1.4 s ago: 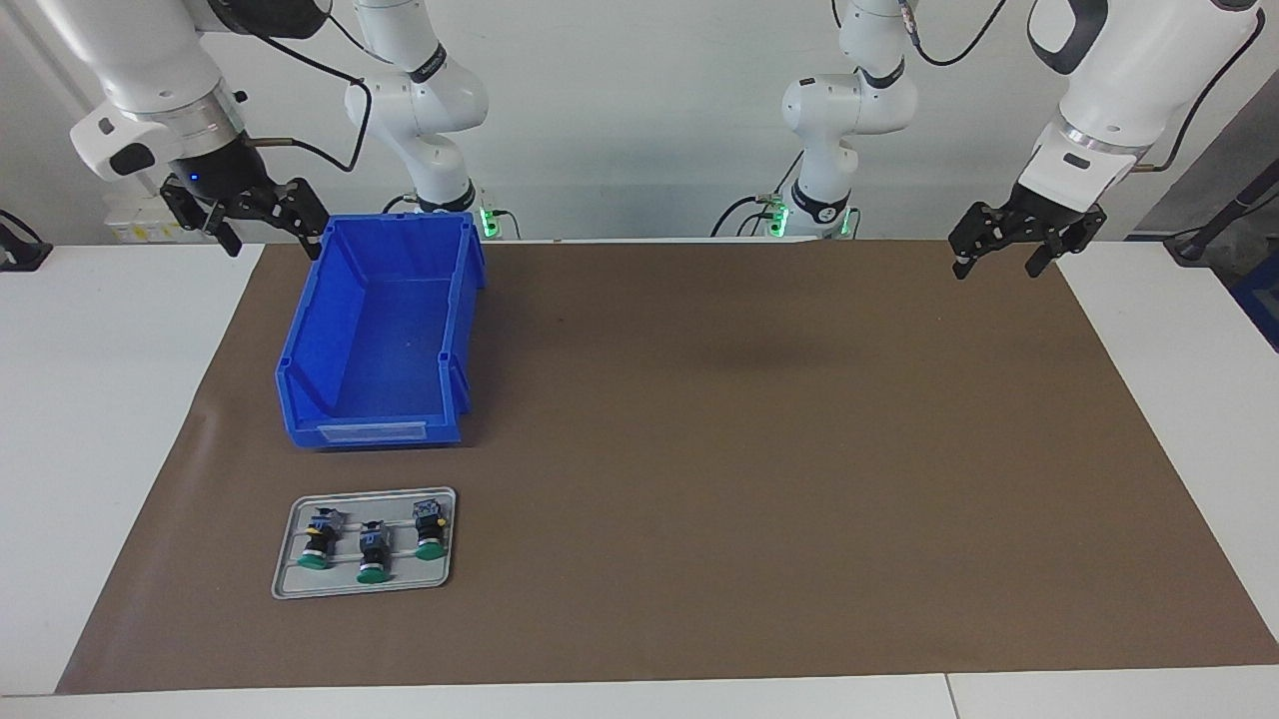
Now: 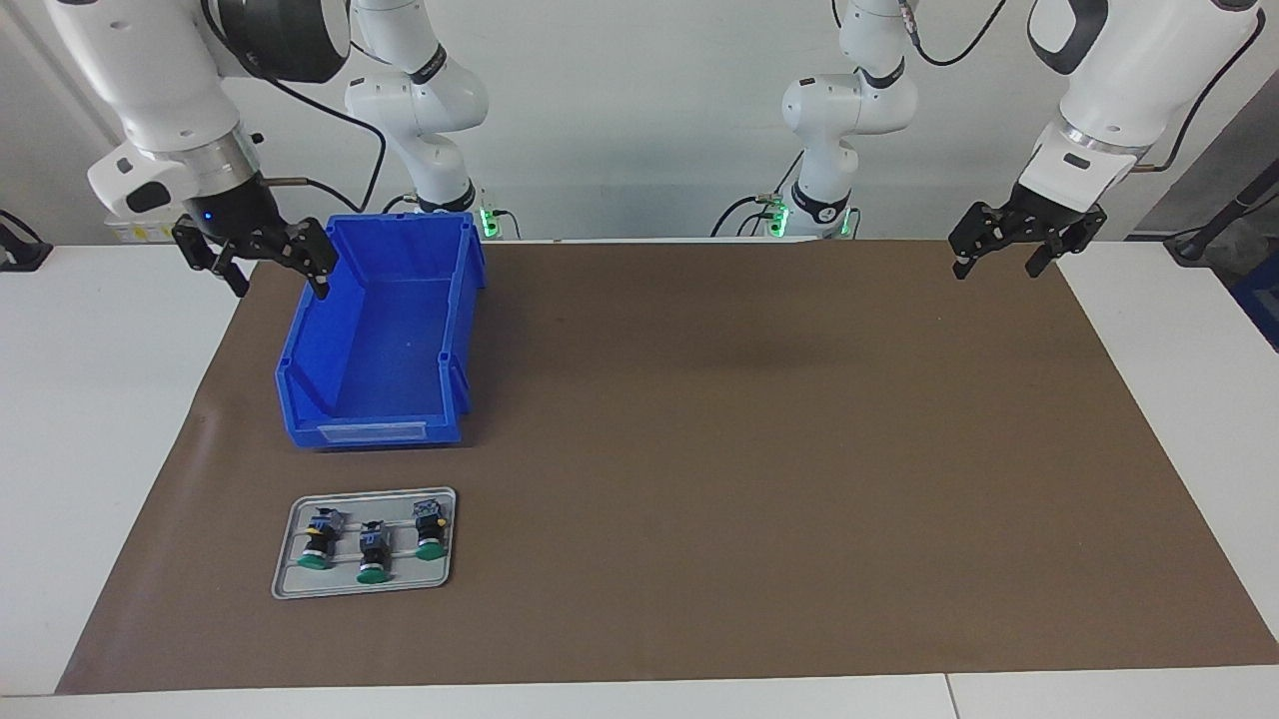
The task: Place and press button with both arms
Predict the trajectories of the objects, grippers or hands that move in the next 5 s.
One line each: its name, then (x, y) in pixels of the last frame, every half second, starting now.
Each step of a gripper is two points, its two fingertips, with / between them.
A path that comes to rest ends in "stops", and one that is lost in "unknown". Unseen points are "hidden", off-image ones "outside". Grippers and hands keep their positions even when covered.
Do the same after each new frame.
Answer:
green-capped push button: (372, 551) (372, 551) (372, 551) (372, 551) (373, 550) (384, 533) (460, 480) (611, 407) (680, 386) (690, 393) (691, 395)
robot's right gripper: (246, 295)/(321, 297) (301, 492)/(372, 492) (322, 544)/(388, 537) (335, 550)/(392, 540) (362, 552)/(385, 547) (355, 527)/(378, 529) (469, 460)/(483, 474) (637, 389)/(642, 405) (691, 385)/(694, 399) (693, 391)/(695, 405) (689, 374)/(700, 411)

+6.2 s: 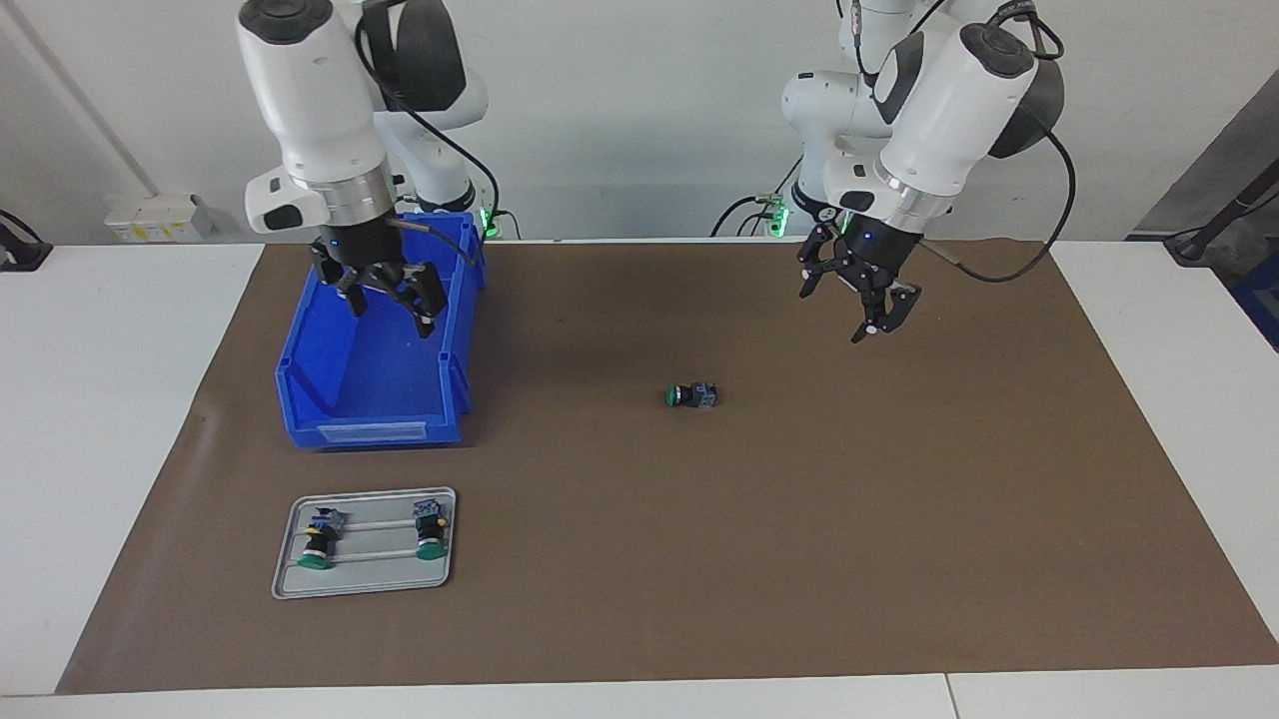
green-capped push button: (691, 395) (691, 395) (691, 395) (691, 395) (691, 395) (691, 402) (718, 403) (758, 400) (799, 395) (805, 378) (801, 365)
robot's left gripper: (810, 296)/(860, 336) (760, 331)/(791, 374) (713, 356)/(735, 397) (677, 374)/(693, 413) (661, 380)/(676, 416) (674, 399)/(680, 415) (698, 401)/(706, 416) (743, 395)/(754, 412) (793, 392)/(804, 409) (797, 372)/(809, 388) (797, 355)/(808, 371)
robot's right gripper: (366, 314)/(427, 334) (267, 242)/(337, 251) (224, 220)/(294, 225) (252, 238)/(323, 247) (259, 241)/(330, 249) stops

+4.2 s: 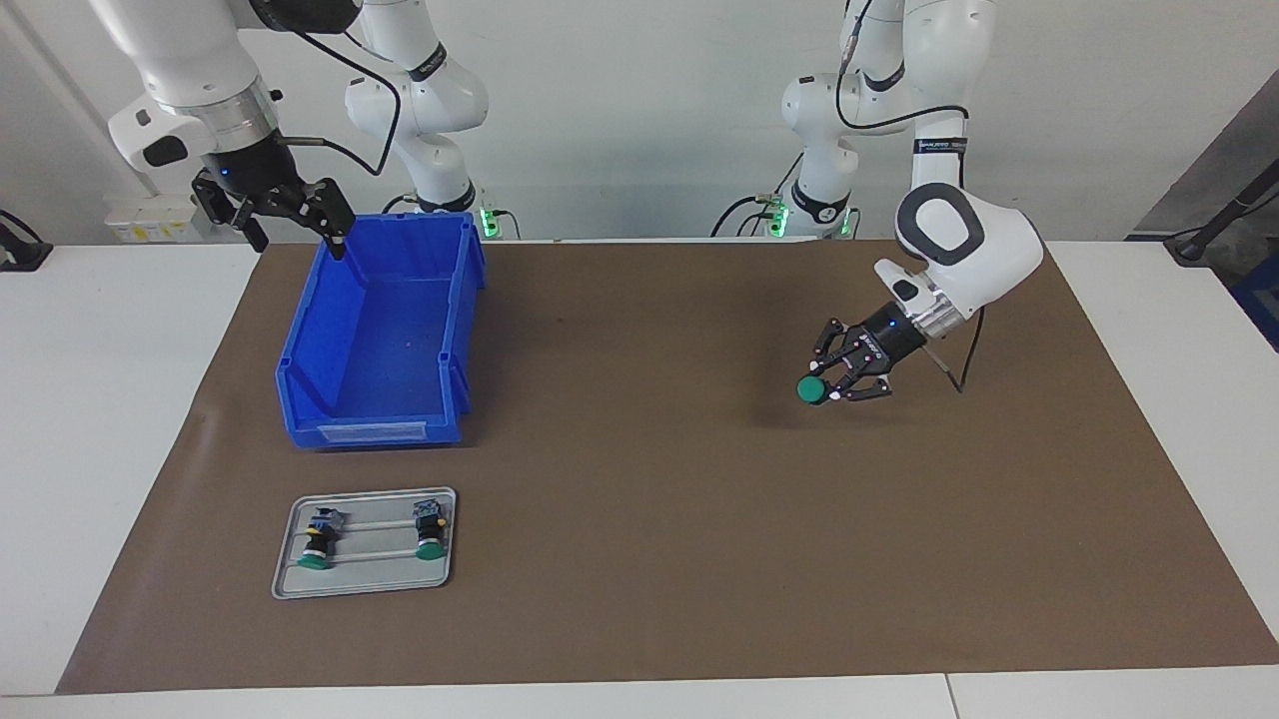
green-capped push button: (813, 391) (800, 369) (801, 363) (796, 362) (800, 363) stops
robot's left gripper: (805, 386)/(817, 403) (792, 361)/(803, 378) (798, 353)/(808, 368) (791, 351)/(802, 365) (789, 342)/(809, 371) (808, 340)/(827, 368) (819, 345)/(838, 374) (823, 352)/(842, 383) (856, 350)/(874, 383) (886, 342)/(910, 375) (900, 338)/(931, 369)

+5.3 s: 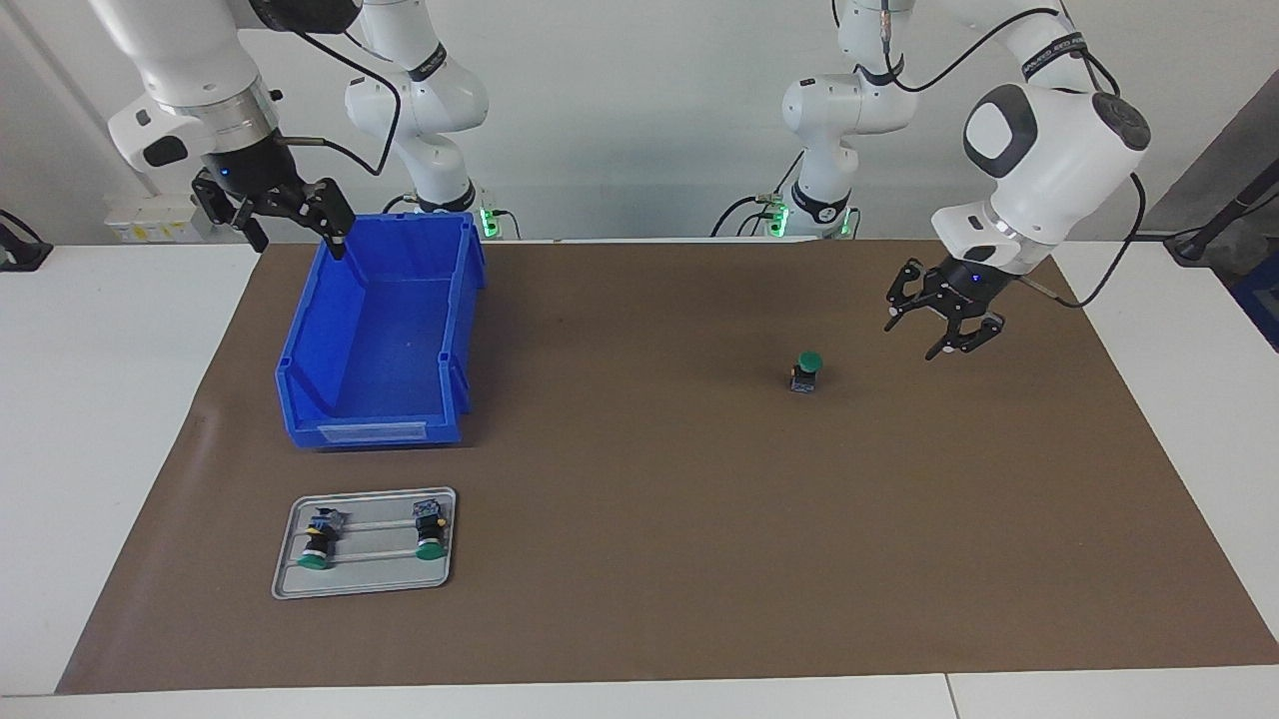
robot's left gripper: (892, 328)/(930, 354) (844, 313)/(904, 332) (836, 317)/(846, 319) (811, 343)/(811, 343) (809, 358)/(810, 358) (810, 361)/(811, 361) (810, 363)/(810, 363) (807, 358)/(828, 361) (878, 312)/(942, 317) (937, 277)/(1008, 282) (958, 256)/(1031, 260)

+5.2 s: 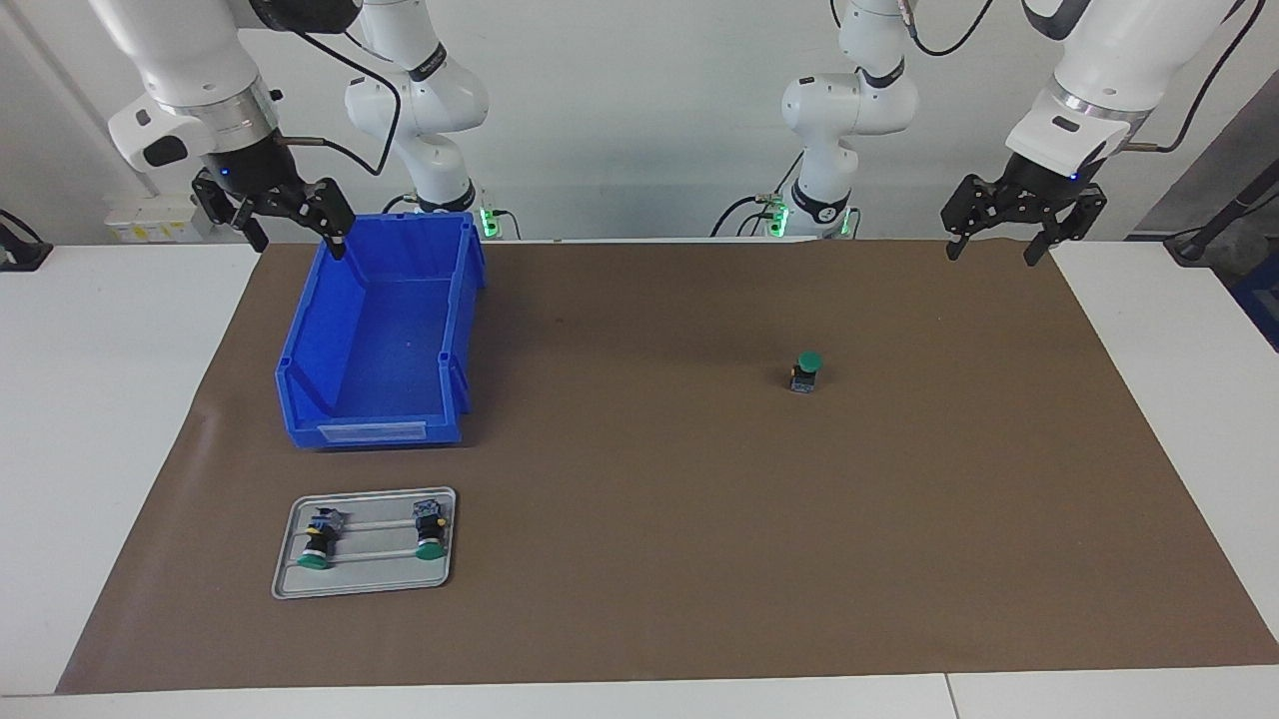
robot's right gripper: (264, 246)/(336, 253) (264, 246)/(336, 253) (264, 246)/(336, 253) (264, 246)/(336, 253) (264, 246)/(336, 253) (264, 246)/(336, 253) (264, 246)/(336, 253) (264, 246)/(336, 253) (264, 246)/(336, 253) (264, 246)/(336, 253) (359, 252)/(432, 254)

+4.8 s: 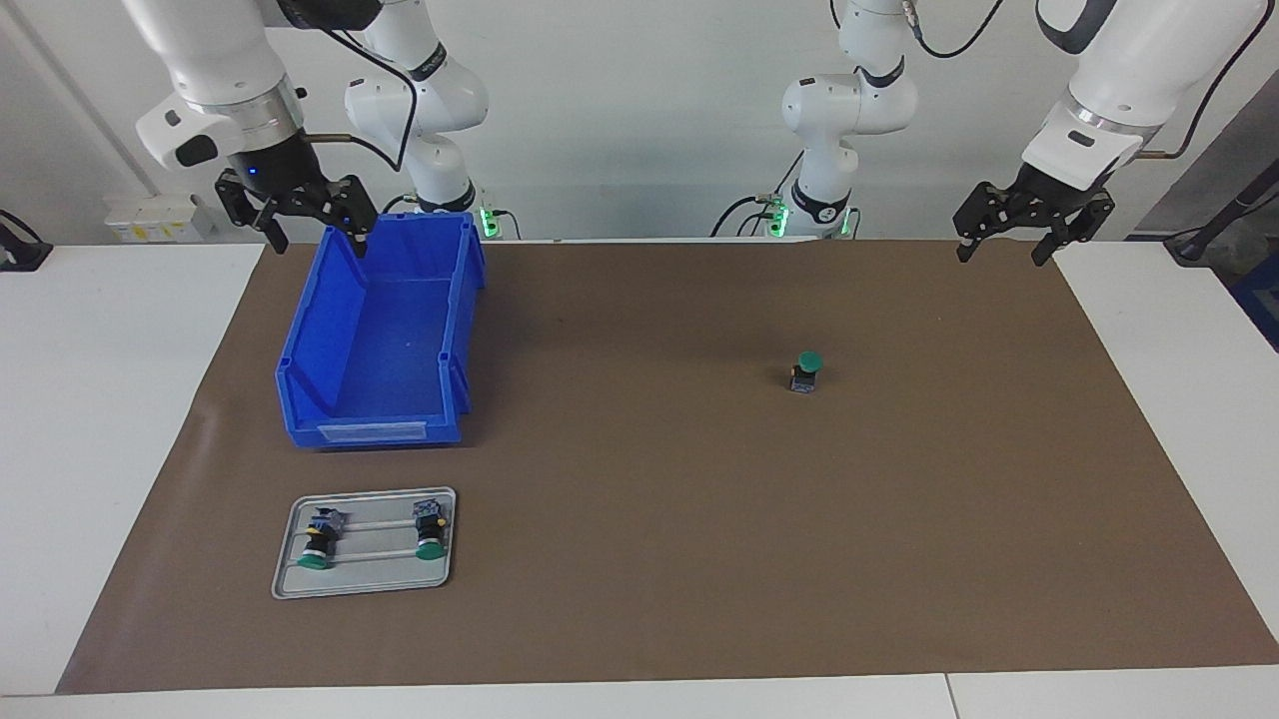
green-capped push button: (805, 372) (805, 372) (805, 372) (805, 372) (805, 372) (804, 372) (802, 372) (803, 357) (655, 325) (438, 318) (356, 336)
robot's right gripper: (288, 248)/(362, 252) (514, 276)/(582, 276) (698, 328)/(757, 329) (768, 345)/(824, 347) (775, 356)/(830, 356) (778, 374)/(828, 373) (791, 379)/(815, 379) (791, 368)/(817, 368) (667, 335)/(698, 336) (419, 317)/(450, 317) (340, 356)/(368, 353)

